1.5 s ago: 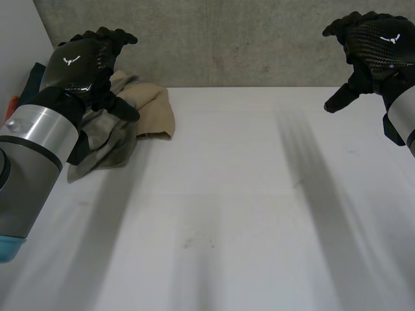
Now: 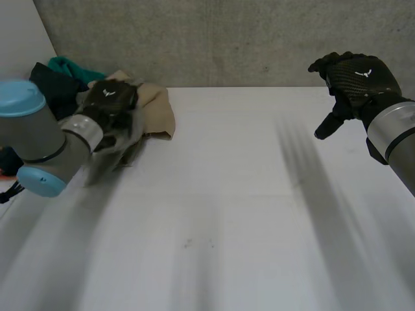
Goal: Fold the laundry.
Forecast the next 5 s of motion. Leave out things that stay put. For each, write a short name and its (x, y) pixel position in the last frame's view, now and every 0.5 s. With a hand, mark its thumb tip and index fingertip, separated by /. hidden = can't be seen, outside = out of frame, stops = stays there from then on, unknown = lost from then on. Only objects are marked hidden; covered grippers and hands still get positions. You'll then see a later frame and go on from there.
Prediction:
gray towel: (113, 135) (155, 157) (197, 179) (231, 176) (247, 83) (238, 121) (233, 187) (239, 194) (238, 193) (244, 171) (248, 159)
left robot hand: (132, 126)/(139, 96) (149, 157)/(161, 123) (167, 187)/(182, 151) (153, 165)/(163, 137) (137, 68)/(137, 50) (142, 111)/(144, 93) (152, 178)/(159, 150) (160, 188)/(172, 146) (157, 162)/(164, 134) (177, 83)/(184, 59) (197, 37)/(205, 12)
right robot hand: (318, 135)/(310, 69) (296, 168)/(281, 106) (273, 200)/(253, 143) (296, 181)/(279, 146) (337, 68)/(326, 55) (329, 119)/(316, 95) (324, 199)/(303, 157) (340, 210)/(310, 154) (350, 212)/(320, 153) (328, 186)/(303, 132) (310, 139)/(296, 106)

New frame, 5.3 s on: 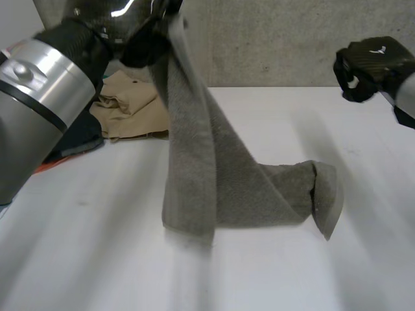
gray towel: (230, 165) (221, 154) (211, 147) (207, 139) (217, 155) (241, 94) (258, 98) (268, 198) (276, 207) (279, 205) (271, 188)
left robot hand: (169, 43)/(176, 16) (176, 24)/(185, 7) (173, 16)/(184, 1) (145, 11)/(158, 1) (143, 47)/(154, 27) (139, 36)/(147, 21) (144, 63)/(153, 50) (157, 139)/(169, 109) (156, 130)/(168, 99) (154, 122)/(165, 91) (160, 136)/(173, 108)
right robot hand: (346, 95)/(344, 86) (297, 139)/(290, 122) (281, 151)/(274, 132) (305, 159)/(289, 125) (305, 185)/(285, 153) (348, 95)/(338, 75) (357, 119)/(346, 97) (346, 244)/(314, 201) (328, 214)/(304, 175) (330, 198)/(317, 177) (330, 192)/(320, 174)

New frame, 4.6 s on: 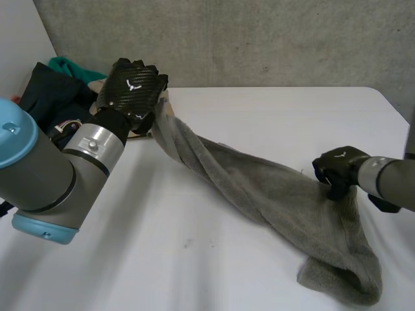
gray towel: (279, 204) (269, 184) (258, 164) (253, 157) (251, 161) (250, 164) (250, 165) (250, 166) (255, 170) (269, 177) (272, 27)
left robot hand: (153, 121)/(165, 89) (162, 140)/(175, 112) (170, 160)/(185, 135) (180, 177)/(192, 148) (190, 192)/(197, 153) (198, 207)/(201, 161) (198, 222)/(202, 180) (197, 238)/(204, 199) (187, 238)/(195, 200) (161, 215)/(171, 174) (139, 0)/(146, 0)
right robot hand: (331, 196)/(320, 179) (330, 191)/(320, 173) (329, 186)/(320, 167) (331, 182)/(322, 164) (334, 181)/(325, 162) (338, 179)/(329, 160) (345, 177)/(336, 158) (352, 175)/(343, 157) (366, 177)/(354, 157) (392, 184)/(371, 160) (414, 0)/(402, 0)

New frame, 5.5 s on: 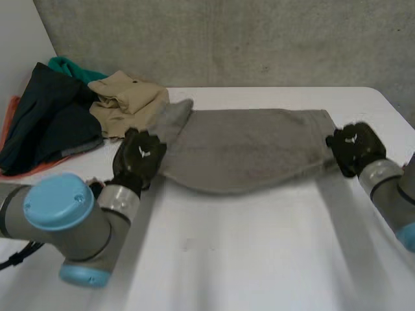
gray towel: (243, 148) (254, 154) (253, 151) (253, 150) (253, 150) (254, 151) (254, 152) (249, 148) (246, 144) (251, 156) (259, 196)
left robot hand: (152, 179)/(163, 152) (143, 183)/(156, 157) (143, 150)/(155, 124) (143, 139)/(154, 113) (143, 143)/(154, 116) (143, 150)/(154, 122) (143, 150)/(154, 123) (143, 153)/(154, 124) (141, 164)/(152, 136) (133, 200)/(143, 177) (124, 236)/(136, 218)
right robot hand: (345, 171)/(332, 148) (359, 194)/(351, 160) (343, 204)/(334, 169) (339, 203)/(330, 171) (341, 195)/(335, 169) (350, 190)/(340, 157) (345, 204)/(333, 169) (344, 190)/(336, 166) (356, 168)/(351, 153) (390, 181)/(383, 165) (404, 223)/(391, 207)

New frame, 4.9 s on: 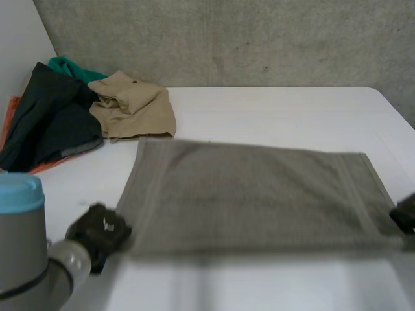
gray towel: (257, 199) (269, 186) (270, 176) (268, 174) (267, 174) (269, 172) (286, 146) (278, 137) (256, 68) (230, 110) (232, 141)
left robot hand: (117, 253)/(130, 234) (155, 167)/(164, 152) (158, 149)/(168, 126) (154, 161)/(167, 128) (149, 174)/(166, 132) (146, 157)/(162, 110) (169, 154)/(188, 112) (171, 144)/(184, 115) (120, 0)/(128, 0) (132, 125)/(139, 104) (119, 169)/(130, 144)
right robot hand: (407, 233)/(394, 217) (390, 184)/(379, 168) (397, 172)/(383, 134) (408, 163)/(397, 118) (405, 152)/(398, 116) (368, 142)/(354, 119) (390, 78)/(372, 53) (396, 70)/(382, 49) (409, 6)/(401, 0) (350, 120)/(340, 98) (373, 163)/(361, 143)

